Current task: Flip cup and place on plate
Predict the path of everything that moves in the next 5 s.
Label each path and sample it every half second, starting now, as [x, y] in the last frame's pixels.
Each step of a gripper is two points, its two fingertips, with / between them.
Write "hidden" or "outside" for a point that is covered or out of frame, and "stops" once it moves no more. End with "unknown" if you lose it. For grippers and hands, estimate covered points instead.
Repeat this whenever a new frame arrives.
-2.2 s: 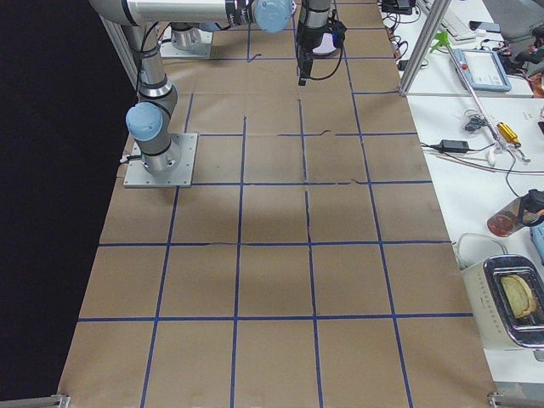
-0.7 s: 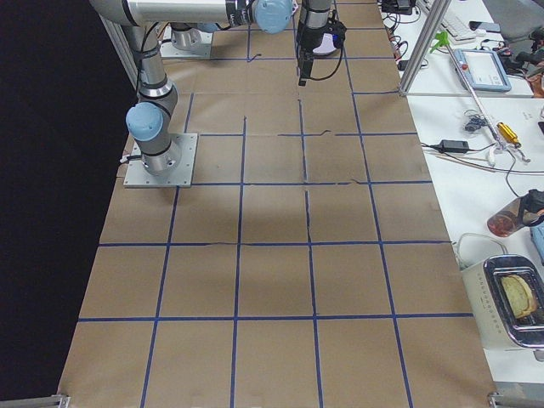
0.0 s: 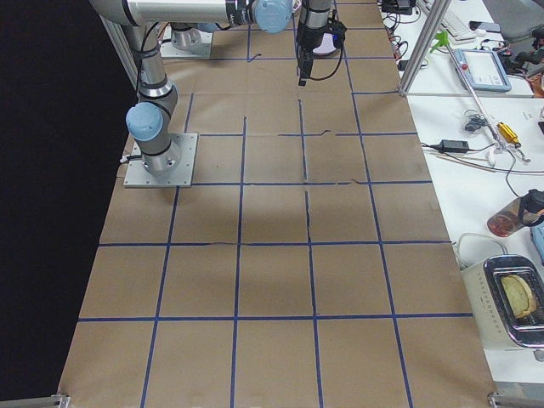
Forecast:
right gripper: outside outside outside outside [319, 27]/[329, 27] [319, 30]/[329, 30] [319, 35]/[329, 35] [319, 39]/[330, 39] [318, 30]/[331, 30] [317, 25]/[332, 25] outside

